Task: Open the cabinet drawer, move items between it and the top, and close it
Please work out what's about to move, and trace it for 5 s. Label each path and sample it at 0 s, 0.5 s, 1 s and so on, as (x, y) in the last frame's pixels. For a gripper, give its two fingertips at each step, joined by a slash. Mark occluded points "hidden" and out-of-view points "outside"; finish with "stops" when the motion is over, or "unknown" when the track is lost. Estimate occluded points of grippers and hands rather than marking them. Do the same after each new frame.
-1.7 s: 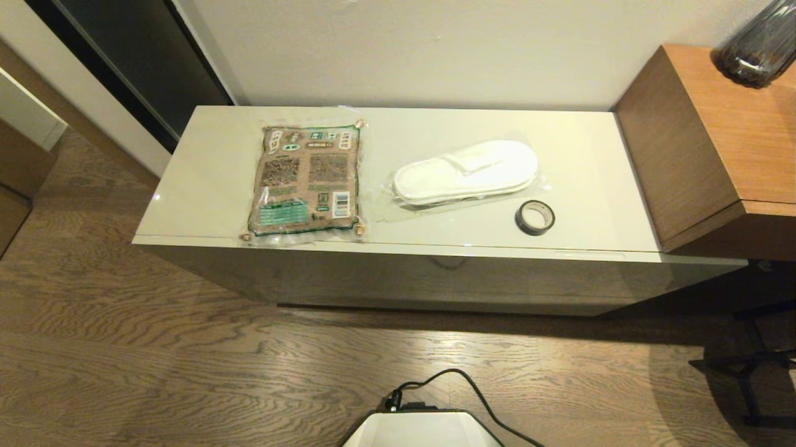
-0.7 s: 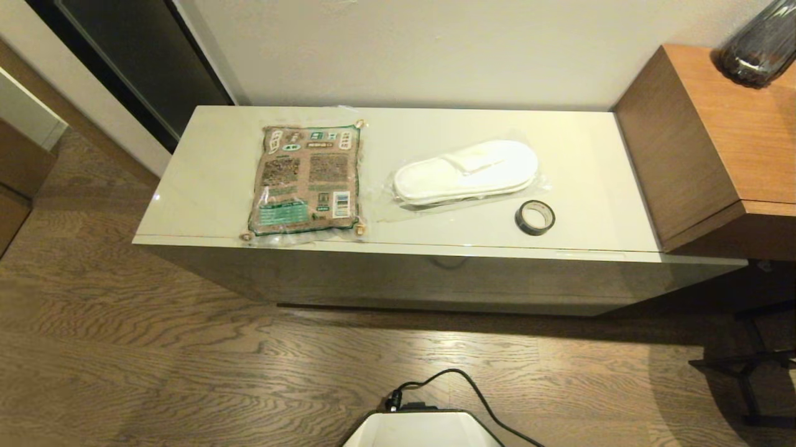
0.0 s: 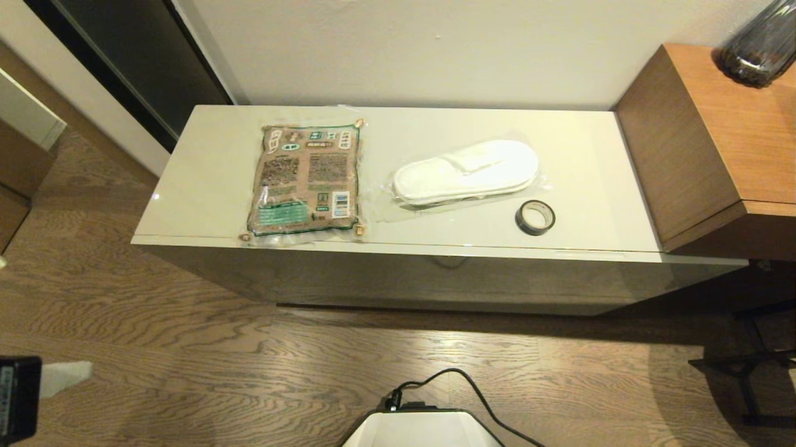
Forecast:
robot's left gripper: (83, 366)/(87, 366) (217, 255)/(219, 254) (284, 253)/(286, 253) (293, 256)/(295, 256) (289, 247)/(291, 247) (291, 237)/(293, 237) (295, 247)/(297, 247) (285, 287)/(287, 287) (280, 324)/(282, 324) (287, 250)/(289, 250) (296, 241)/(298, 241)

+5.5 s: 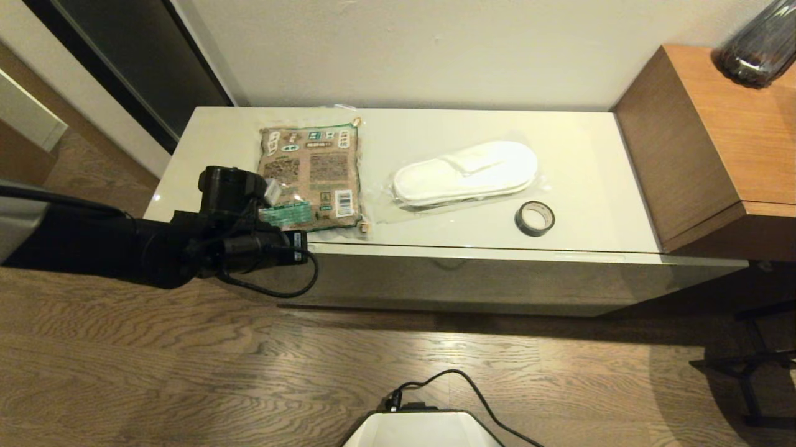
glossy cream cabinet drawer: (440, 267) (439, 296) (435, 330) (435, 330) (435, 330) (435, 332) (435, 338) stops
robot's left gripper: (296, 267)/(298, 267) (282, 348)/(284, 348) (261, 379)/(263, 379) (252, 342)/(255, 342) (263, 345)/(265, 345) (274, 366)/(276, 365) (266, 413)/(268, 412) (278, 366)/(281, 366) (252, 275)/(261, 274) (211, 240)/(245, 217) (235, 233)/(262, 193)

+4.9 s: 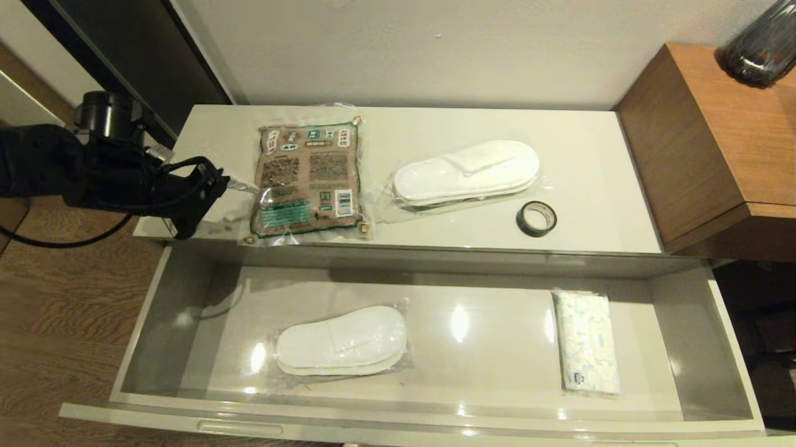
brown and green sealed bag: (308, 179) (308, 179) (308, 179) (308, 179) (308, 179) (309, 179) (315, 176) (327, 172) stops
robot's left gripper: (226, 232)/(255, 194) (241, 235)/(267, 195) (247, 242)/(268, 200) (253, 230)/(271, 188) (258, 238)/(276, 197) (269, 224)/(282, 180) (280, 227)/(292, 184) (305, 232)/(318, 190) (302, 234)/(317, 193) (295, 231)/(312, 193) (300, 225)/(310, 203)

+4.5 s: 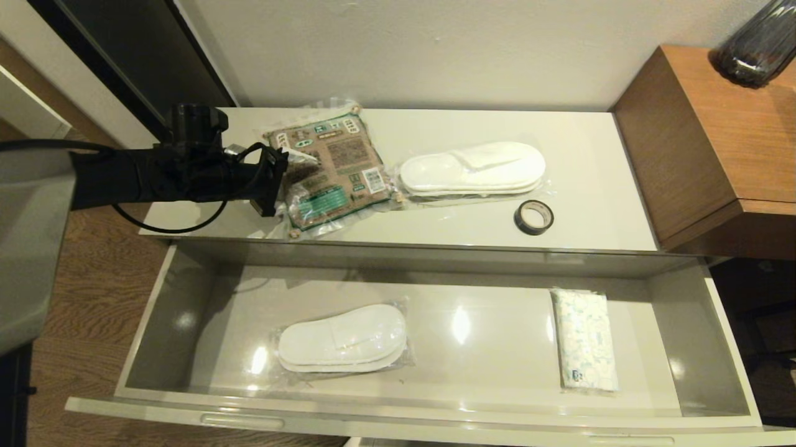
brown and green sealed bag: (328, 169) (328, 167) (325, 166) (308, 175) (269, 194) (213, 213) (218, 314) (247, 344) (279, 328) (300, 317) (296, 319)
robot's left gripper: (295, 232)/(312, 193) (300, 225)/(310, 203) (295, 216)/(304, 196) (279, 190)/(281, 183) (242, 164)/(244, 156) (174, 171)/(177, 160) (180, 291)/(185, 283) (219, 322)/(223, 316) (248, 305)/(251, 300) (272, 307)/(275, 303) (271, 314)/(280, 303)

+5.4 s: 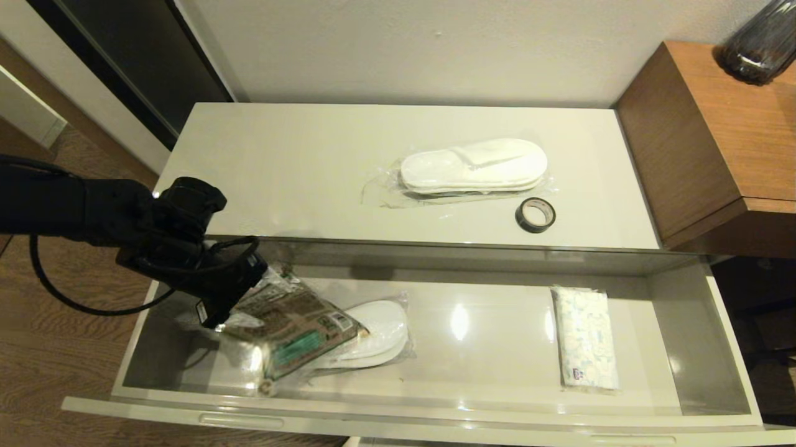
robot's left gripper: (259, 325)/(287, 293) (218, 324)/(264, 272) (177, 427)/(208, 400) outside outside outside (215, 446)/(218, 444) (242, 346)/(245, 344) (249, 325)/(252, 324) (242, 420)/(245, 418) (244, 421)/(246, 420)

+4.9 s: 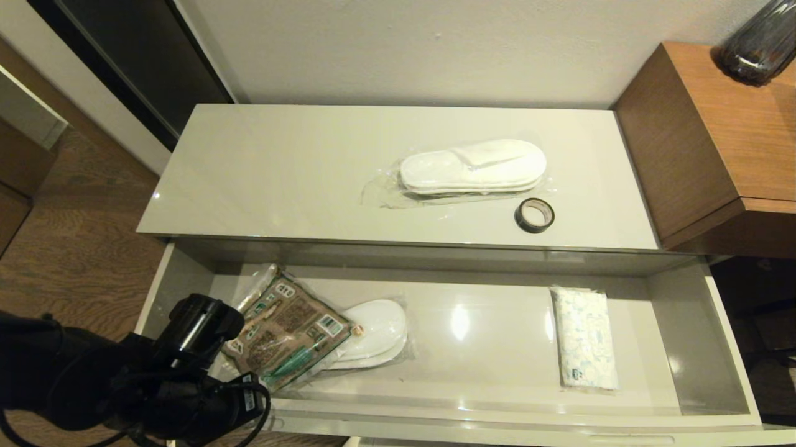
robot's left gripper: (245, 425)/(247, 423) (204, 393)/(207, 391) outside outside outside outside outside stops
robot's right gripper: outside outside outside outside outside outside outside outside outside outside (649, 225)/(650, 226)

